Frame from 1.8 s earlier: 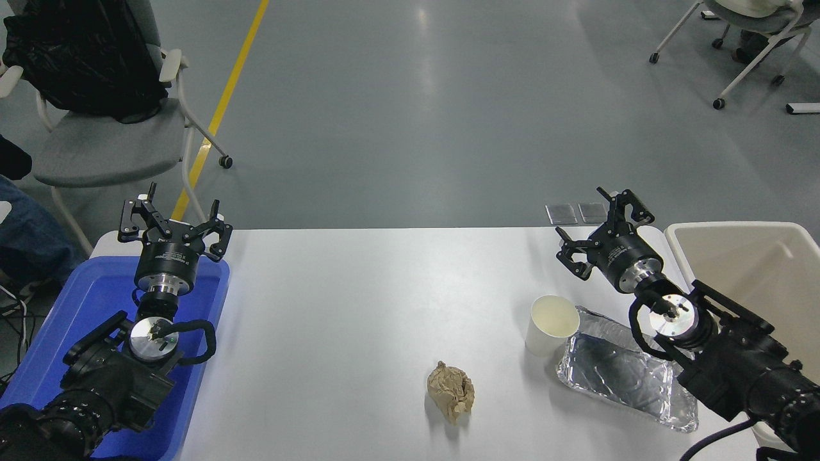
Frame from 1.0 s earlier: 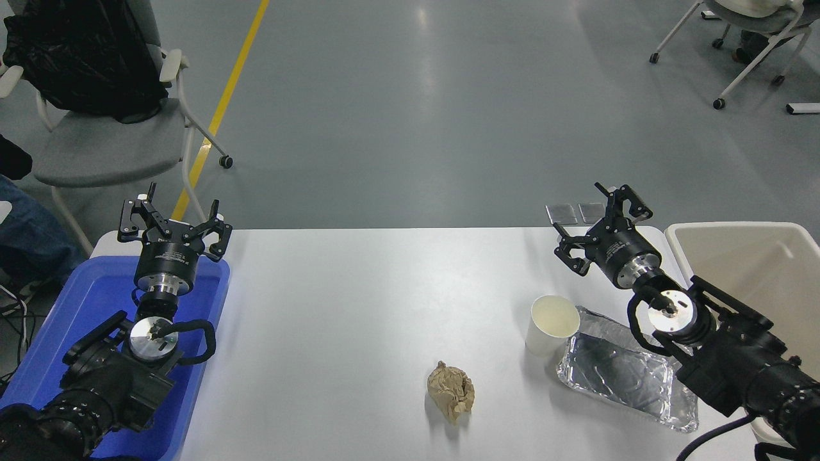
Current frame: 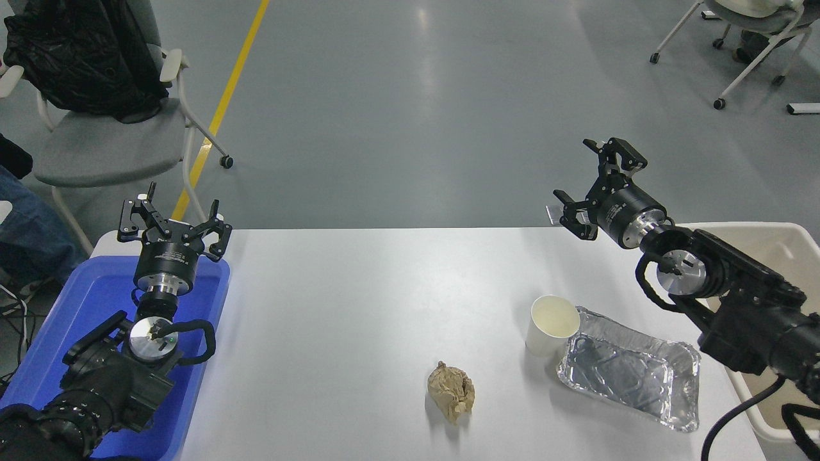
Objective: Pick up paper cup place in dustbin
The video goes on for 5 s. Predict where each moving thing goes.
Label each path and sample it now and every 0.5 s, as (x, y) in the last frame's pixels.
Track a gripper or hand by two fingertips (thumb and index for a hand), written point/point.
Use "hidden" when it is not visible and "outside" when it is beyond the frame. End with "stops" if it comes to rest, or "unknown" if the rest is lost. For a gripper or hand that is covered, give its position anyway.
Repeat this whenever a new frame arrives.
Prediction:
robot's right gripper: (584, 143)/(559, 190) (587, 144)/(589, 192) (589, 155)/(618, 190) (585, 177)/(632, 194) (564, 221)/(619, 221) (565, 270)/(628, 262) (570, 274)/(640, 271) (595, 283)/(669, 280) (613, 280)/(679, 263) (579, 271)/(635, 255) (568, 284)/(620, 270)

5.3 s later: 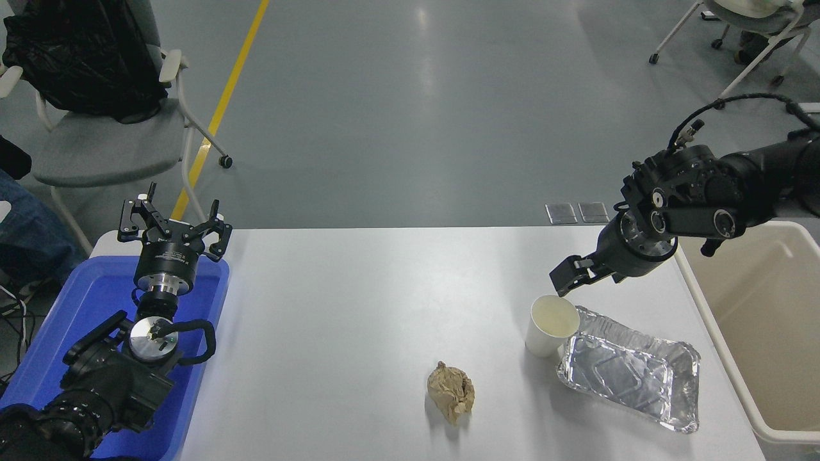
white paper cup: (551, 325) (551, 325) (551, 325) (551, 325) (551, 325) (550, 323) (565, 297) (600, 261) (650, 201) (720, 111) (775, 67)
robot's right gripper: (556, 290)/(607, 278) (553, 299)/(602, 289) (550, 307)/(598, 298) (547, 315)/(588, 308) (564, 312)/(564, 312) (564, 315)/(564, 315) (574, 289)/(574, 289) (620, 252)/(620, 252) (653, 209)/(653, 209) (757, 100)/(757, 100) outside

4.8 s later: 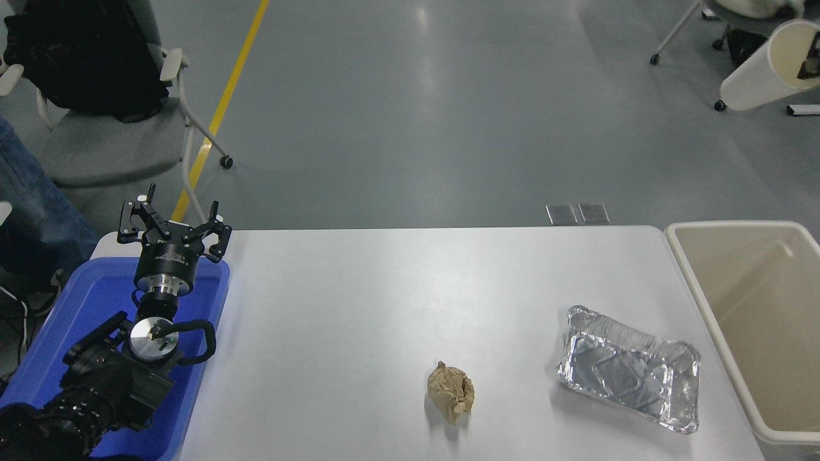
white paper cup: (775, 67) hidden hidden (801, 285) (758, 325) hidden hidden hidden hidden hidden hidden
right hand: outside outside (120, 56)/(142, 60) (145, 69)/(168, 74) (157, 85)/(170, 91) (115, 38)/(113, 41) (104, 1)/(92, 2) stops
robot's right gripper: (807, 65)/(807, 65) outside outside (818, 308)/(818, 308) (810, 299)/(813, 350) (807, 290)/(809, 341) (760, 211)/(775, 258) (654, 156)/(693, 183) (602, 166)/(653, 172) (537, 199)/(594, 189) (527, 255)/(590, 246)

